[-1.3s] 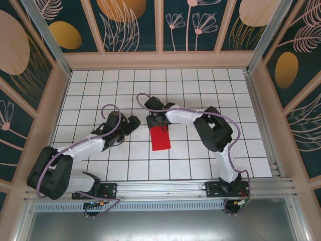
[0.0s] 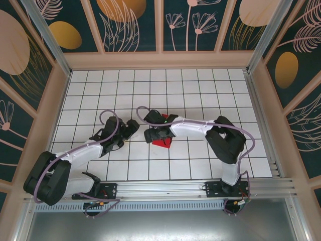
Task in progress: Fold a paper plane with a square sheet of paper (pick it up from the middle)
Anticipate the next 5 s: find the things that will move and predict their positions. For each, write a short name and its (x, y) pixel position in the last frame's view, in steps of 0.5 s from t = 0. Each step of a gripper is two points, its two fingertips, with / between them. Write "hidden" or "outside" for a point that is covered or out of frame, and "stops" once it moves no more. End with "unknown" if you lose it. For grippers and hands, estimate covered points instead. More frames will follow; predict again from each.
red folded paper: (165, 131) (165, 131) (166, 131) (166, 131) (166, 131) (166, 131) (166, 130) (167, 130) (167, 130) (169, 129) (172, 129)
robot's left gripper: (126, 137)/(137, 126) (126, 138)/(136, 127) (127, 139)/(137, 128) (129, 138)/(139, 128) (129, 138)/(140, 128) (129, 138)/(140, 128) (131, 137)/(141, 128) (135, 135)/(144, 128) (152, 134)/(153, 133) (158, 135)/(158, 135) (159, 137)/(159, 136)
robot's right gripper: (150, 137)/(165, 133) (153, 140)/(167, 136) (157, 138)/(167, 136) (156, 137)/(168, 135) (154, 140)/(168, 135) (158, 139)/(169, 135) (157, 137)/(168, 135) (159, 137)/(169, 135) (160, 136)/(169, 135) (161, 135)/(170, 134) (164, 132)/(173, 133)

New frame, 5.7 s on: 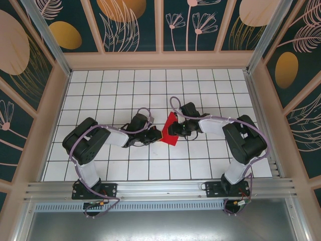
robot's left gripper: (162, 137)/(163, 137) (166, 134)/(166, 134) (169, 133)/(170, 133) (170, 132)/(170, 132) (170, 132)/(171, 132) (170, 131)/(170, 131) (172, 126)/(173, 126) (174, 127)/(175, 127) stops
robot's right gripper: (169, 133)/(173, 133) (171, 134)/(173, 134) (175, 132)/(176, 132) (176, 126)/(181, 128) (173, 130)/(175, 132) (176, 130)/(177, 130) (180, 130)/(180, 130) (180, 130)/(180, 130) (179, 128)/(179, 128) stops

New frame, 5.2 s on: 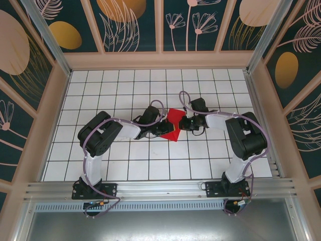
red folded paper: (173, 125) (173, 125) (172, 124) (172, 124) (172, 124) (172, 124) (172, 124) (172, 124) (172, 124) (168, 125) (163, 126)
robot's left gripper: (174, 129)/(174, 129) (173, 130)/(174, 129) (173, 130)/(173, 130) (172, 130)/(173, 130) (172, 130)/(172, 130) (172, 130)/(172, 130) (172, 130)/(172, 130) (171, 130)/(172, 130) (171, 130)/(172, 130) (171, 130)/(171, 130) (161, 132)/(161, 132)
robot's right gripper: (179, 127)/(180, 127) (179, 127)/(179, 127) (179, 127)/(179, 127) (178, 126)/(178, 126) (179, 122)/(183, 123) (176, 132)/(176, 132) (173, 136)/(173, 136) (175, 137)/(175, 137) (175, 137)/(175, 138) (179, 139)/(179, 139) (173, 134)/(173, 134)

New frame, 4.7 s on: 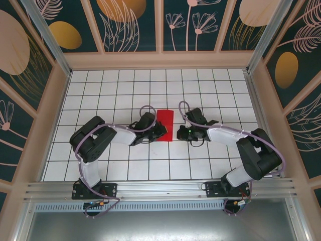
robot's left gripper: (165, 131)/(166, 131) (160, 132)/(161, 132) (160, 132)/(161, 132) (160, 132)/(161, 132) (160, 132)/(161, 132) (161, 132)/(161, 132) (152, 127)/(152, 126) (149, 117)/(149, 117) (157, 125)/(157, 125) (156, 127)/(156, 126) (155, 128)/(156, 127)
robot's right gripper: (178, 136)/(178, 136) (168, 136)/(168, 136) (167, 138)/(167, 138) (168, 138)/(168, 138) (166, 137)/(166, 137) (167, 139)/(167, 139) (167, 139)/(168, 139) (167, 139)/(168, 139) (167, 139)/(167, 139) (163, 134)/(164, 134) (161, 135)/(162, 135)

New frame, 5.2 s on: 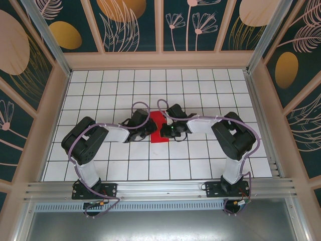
robot's left gripper: (156, 127)/(156, 127) (156, 129)/(156, 129) (155, 129)/(156, 129) (155, 129)/(156, 129) (155, 129)/(156, 129) (155, 129)/(156, 129) (155, 129)/(155, 129) (155, 129)/(156, 129) (156, 129)/(156, 129) (149, 127)/(149, 126) (142, 118)/(150, 114)
robot's right gripper: (162, 135)/(162, 135) (160, 133)/(161, 133) (161, 133)/(161, 133) (168, 139)/(168, 139) (162, 130)/(163, 130) (161, 134)/(161, 134) (162, 136)/(162, 136) (171, 141)/(171, 141) (166, 136)/(166, 136) (166, 136)/(166, 136) (165, 124)/(170, 125)

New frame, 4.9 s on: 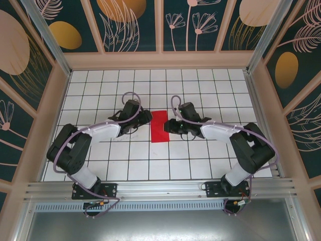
red folded paper: (160, 127) (160, 127) (160, 127) (160, 127) (161, 126) (161, 125) (159, 122) (139, 120) (119, 117) (131, 119) (142, 120)
robot's left gripper: (143, 119)/(149, 116) (138, 126)/(150, 117) (146, 125)/(156, 117) (152, 129)/(160, 122) (157, 128)/(162, 123) (161, 126)/(162, 125) (157, 122)/(157, 122) (135, 107)/(136, 107) (127, 117)/(128, 117) (137, 121)/(138, 121) (147, 121)/(157, 121)
robot's right gripper: (165, 128)/(169, 129) (163, 123)/(169, 124) (166, 124)/(166, 124) (168, 126)/(169, 126) (169, 124)/(170, 124) (168, 121)/(172, 122) (174, 104)/(188, 107) (181, 101)/(194, 107) (186, 108)/(200, 116) (190, 114)/(204, 122) (195, 114)/(209, 122)

